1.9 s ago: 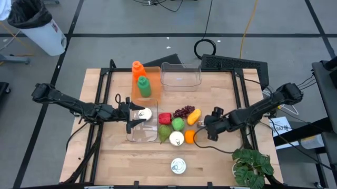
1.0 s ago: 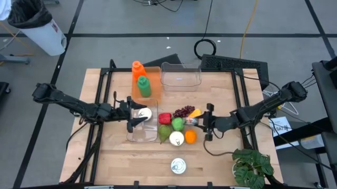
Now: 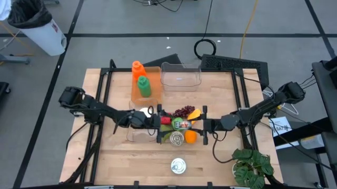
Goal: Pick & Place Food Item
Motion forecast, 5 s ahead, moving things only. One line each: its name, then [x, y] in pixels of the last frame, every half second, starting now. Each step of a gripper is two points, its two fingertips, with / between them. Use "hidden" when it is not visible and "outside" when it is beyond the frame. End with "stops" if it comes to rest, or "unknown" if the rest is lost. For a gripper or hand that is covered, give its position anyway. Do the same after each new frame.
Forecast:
can with red and white label: [183, 124] [183, 124] [159, 124] [145, 127] [143, 134] [141, 138] stops
robot's left gripper: [176, 117]/[177, 130] [179, 121]/[179, 129] [160, 116]/[160, 122] [142, 122]/[142, 128] [145, 124]/[145, 134] [145, 131]/[143, 140] [147, 138]/[145, 146] [148, 132]/[147, 138] [145, 123]/[144, 129] [142, 127]/[142, 133] [146, 147]/[143, 155]
robot's right gripper: [187, 127]/[187, 121] [187, 127]/[187, 121] [187, 131]/[187, 117] [186, 127]/[187, 114] [186, 126]/[187, 115] [186, 127]/[187, 115] [186, 127]/[187, 115] [186, 127]/[187, 115] [186, 130]/[186, 119] [181, 140]/[180, 129] [182, 139]/[180, 129]

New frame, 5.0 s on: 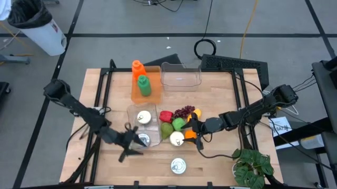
can with blue label: [176, 138] [176, 138] [176, 138] [180, 136] [183, 133] [183, 134] stops
orange fruit: [191, 136] [191, 136] [191, 136] [198, 138] [204, 139] [207, 150] [209, 162] [209, 168] [210, 167] stops
yellow mango: [194, 117] [194, 117] [194, 117] [197, 114] [200, 111] stops
robot's left gripper: [146, 147]/[143, 155] [149, 152]/[148, 160] [142, 148]/[142, 156] [142, 141]/[141, 150] [141, 132]/[141, 141] [142, 129]/[143, 138] [143, 126]/[144, 135] [145, 123]/[146, 131] [145, 118]/[148, 126] stops
robot's right gripper: [182, 139]/[180, 129] [181, 139]/[180, 128] [182, 136]/[182, 126] [181, 131]/[185, 123] [192, 127]/[198, 120] [194, 126]/[198, 117] [189, 137]/[188, 127] [201, 157]/[200, 147] [213, 174]/[213, 164] [213, 170]/[213, 162] [216, 163]/[217, 156]

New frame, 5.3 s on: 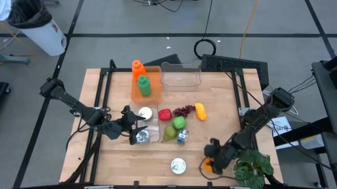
orange fruit: [209, 164] [210, 158] hidden hidden hidden [207, 133] [210, 135] [212, 139] [220, 139] [230, 138] [230, 138]
robot's right gripper: [210, 156]/[210, 149] [197, 136]/[198, 128] [189, 134]/[188, 125] [201, 145]/[201, 131] [216, 149]/[219, 136] [215, 142]/[219, 130] [211, 140]/[212, 127] [213, 141]/[218, 130] [215, 146]/[215, 134] [224, 142]/[224, 132] [211, 143]/[214, 134]

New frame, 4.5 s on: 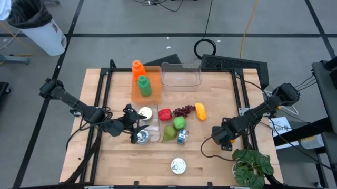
orange fruit: [230, 138] [230, 138] [230, 138] [227, 138] [217, 135] [208, 122] [201, 101] [194, 80] [191, 74] [190, 76] [192, 77]
robot's left gripper: [147, 117]/[149, 125] [147, 117]/[149, 125] [147, 117]/[149, 125] [147, 117]/[149, 125] [147, 117]/[149, 125] [148, 117]/[149, 125] [149, 110]/[151, 118] [148, 105]/[151, 113] stops
robot's right gripper: [224, 142]/[224, 132] [211, 143]/[214, 134] [224, 140]/[230, 132] [227, 139]/[235, 132] [222, 139]/[228, 133] [195, 127]/[200, 119] [180, 85]/[187, 79] [188, 74]/[196, 69] [186, 74]/[196, 69] [178, 102]/[180, 90] [182, 133]/[180, 121]

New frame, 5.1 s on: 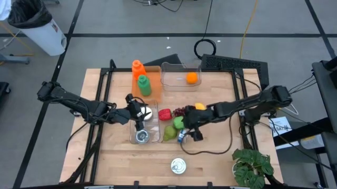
can with blue label: [183, 136] [183, 136] [181, 138] [180, 139] [181, 122] [183, 112] [181, 115] [179, 117] [170, 113] [157, 110] [152, 111]
robot's left gripper: [148, 105]/[151, 112] [148, 105]/[151, 112] [148, 105]/[152, 112] [149, 104]/[153, 111] [160, 107]/[162, 115] [170, 105]/[173, 115] [174, 112]/[174, 124] [173, 112]/[173, 123] [171, 112]/[171, 120] [145, 110]/[147, 116] [142, 109]/[146, 112]
robot's right gripper: [184, 133]/[181, 122] [186, 138]/[182, 128] [186, 140]/[181, 130] [185, 140]/[182, 134] [186, 125]/[186, 118] [186, 114]/[188, 107] [185, 118]/[186, 110] [180, 121]/[181, 113] [180, 120]/[180, 111] [182, 122]/[183, 107] [182, 120]/[184, 105]

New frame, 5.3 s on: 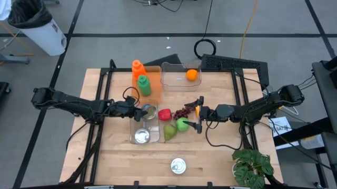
can with blue label: [148, 111] [146, 111] [145, 111] [145, 111] [144, 111] [143, 111] [141, 109] [139, 109] stops
robot's left gripper: [143, 111]/[146, 113] [141, 112]/[147, 116] [142, 112]/[145, 117] [139, 107]/[143, 112] [140, 104]/[144, 109] [149, 106]/[154, 112] [143, 106]/[149, 113] [131, 103]/[138, 109] [136, 103]/[142, 110] [131, 102]/[137, 110] [134, 110]/[137, 120]

